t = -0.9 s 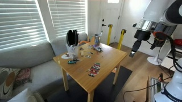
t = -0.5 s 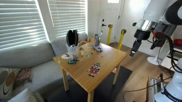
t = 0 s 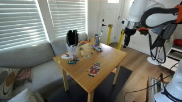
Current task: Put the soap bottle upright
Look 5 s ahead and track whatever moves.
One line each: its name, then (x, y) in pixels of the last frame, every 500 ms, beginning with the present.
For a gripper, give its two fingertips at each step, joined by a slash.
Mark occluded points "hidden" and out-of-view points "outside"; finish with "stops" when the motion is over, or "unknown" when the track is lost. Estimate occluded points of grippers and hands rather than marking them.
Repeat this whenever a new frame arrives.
gripper: (125, 42)/(124, 47) (111, 42)/(112, 49) (109, 41)/(110, 49) (108, 40)/(108, 47) (105, 44)/(105, 50) (102, 46)/(102, 51) (100, 48)/(100, 52) (99, 50)/(99, 50) (98, 48)/(98, 48) (100, 41)/(100, 42) (106, 38)/(106, 39)

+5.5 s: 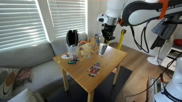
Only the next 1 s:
soap pump bottle: (104, 49) (105, 51) (106, 53)
gripper: (105, 42)/(105, 42) (107, 45)/(107, 45) (104, 41)/(107, 43)

